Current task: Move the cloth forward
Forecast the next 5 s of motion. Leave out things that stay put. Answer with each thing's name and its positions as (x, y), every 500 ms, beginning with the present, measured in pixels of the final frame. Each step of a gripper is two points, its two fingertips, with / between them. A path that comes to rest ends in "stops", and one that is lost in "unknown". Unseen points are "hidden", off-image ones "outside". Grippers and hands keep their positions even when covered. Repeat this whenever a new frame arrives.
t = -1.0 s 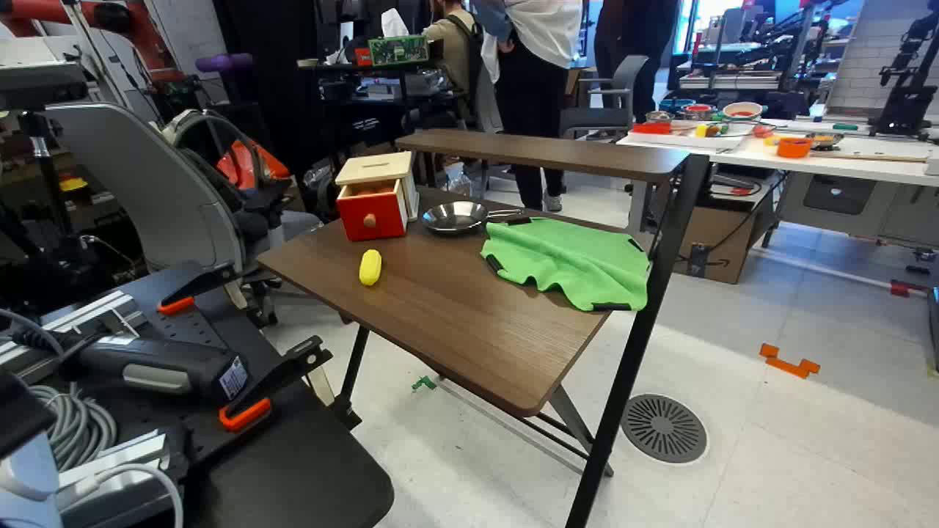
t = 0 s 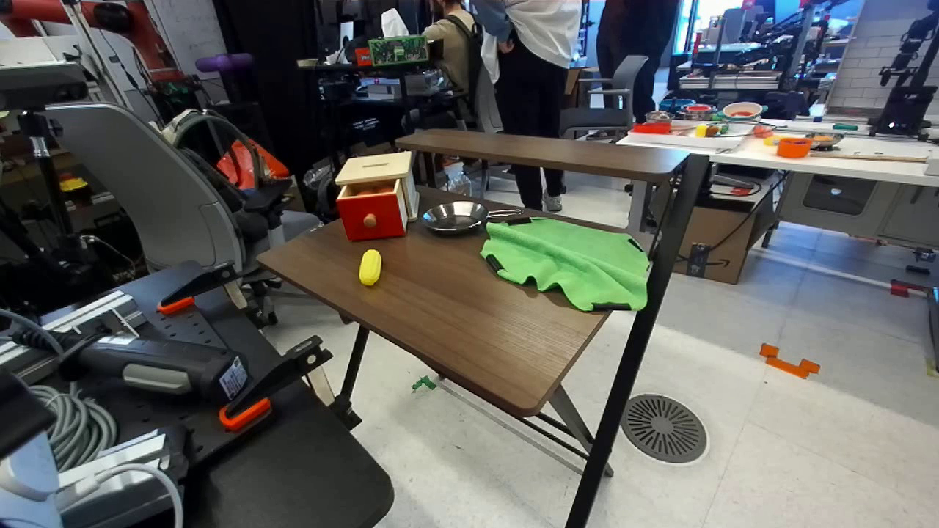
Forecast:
gripper: outside outside outside (257, 23)/(261, 37) (377, 97)/(363, 94) (492, 149)/(462, 139) (547, 191)/(512, 173) (584, 219)/(544, 200) (582, 243)/(544, 222) (575, 265)/(538, 242) (567, 279)/(529, 256)

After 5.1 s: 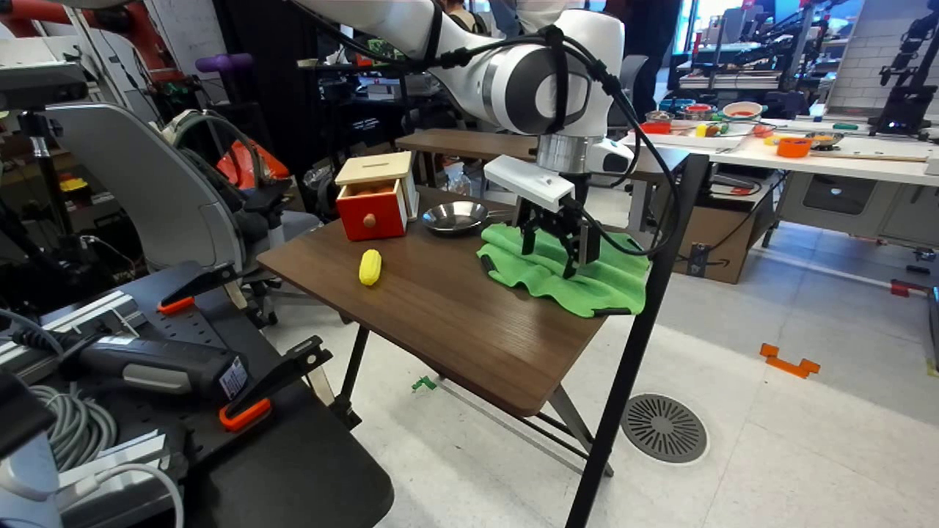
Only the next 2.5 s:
green cloth: (565, 267) (552, 277) (539, 288) (504, 302) (465, 311) (452, 312)
gripper: (567, 280)/(529, 257) (564, 287)/(524, 264) (544, 298)/(503, 276) (499, 315)/(462, 290) (436, 321)/(404, 296) (424, 307)/(395, 284)

